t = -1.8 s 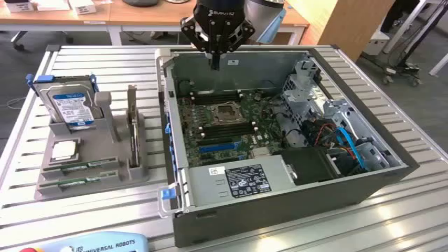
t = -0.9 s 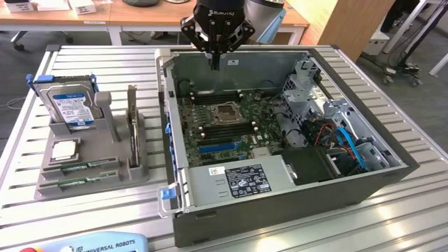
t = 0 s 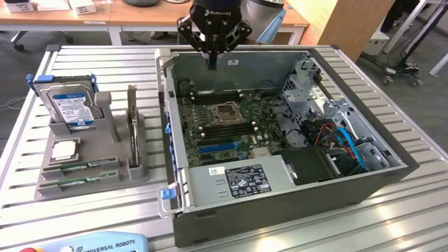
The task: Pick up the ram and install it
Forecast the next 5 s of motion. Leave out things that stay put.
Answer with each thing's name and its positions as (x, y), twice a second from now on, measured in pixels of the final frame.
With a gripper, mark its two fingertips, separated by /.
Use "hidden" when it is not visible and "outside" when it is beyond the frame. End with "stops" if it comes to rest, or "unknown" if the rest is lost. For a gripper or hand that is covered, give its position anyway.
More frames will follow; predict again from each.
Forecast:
gripper: (211, 67)/(211, 67) (207, 67)/(207, 67) (204, 67)/(204, 67) (199, 68)/(199, 68) (193, 68)/(193, 68) (187, 68)/(187, 68) (180, 68)/(180, 68) (174, 68)/(174, 68) (166, 69)/(166, 69) (159, 69)/(159, 69) (153, 69)/(153, 69)

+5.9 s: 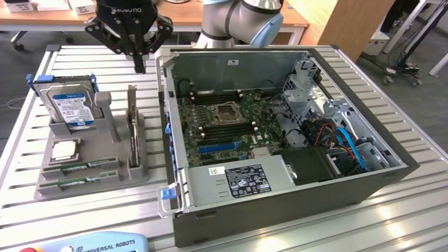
gripper: (142, 70)/(142, 70) (136, 70)/(136, 70) (130, 70)/(130, 70) (125, 70)/(125, 70) (119, 71)/(119, 71) (112, 71)/(112, 71) (109, 71)/(109, 71) (109, 71)/(109, 71) (109, 71)/(109, 71) (105, 71)/(105, 71) (103, 71)/(103, 71)

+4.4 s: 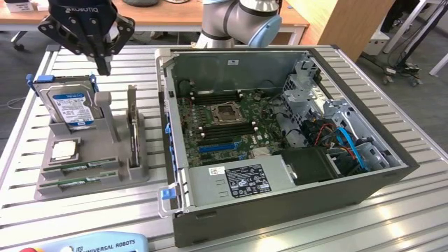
gripper: (106, 71)/(106, 71) (103, 71)/(103, 71) (102, 71)/(102, 71) (98, 72)/(98, 72) (94, 72)/(94, 72) (89, 72)/(89, 72) (84, 72)/(84, 72) (78, 72)/(78, 72) (72, 73)/(72, 73) (67, 73)/(66, 73) (64, 73)/(63, 73)

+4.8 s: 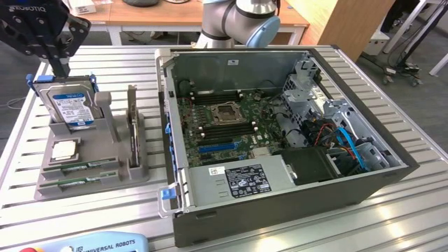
gripper: (64, 73)/(64, 73) (64, 73)/(63, 73) (63, 74)/(63, 74) (63, 75)/(63, 75) (62, 77)/(62, 77) (62, 80)/(61, 80) (61, 83)/(61, 83) stops

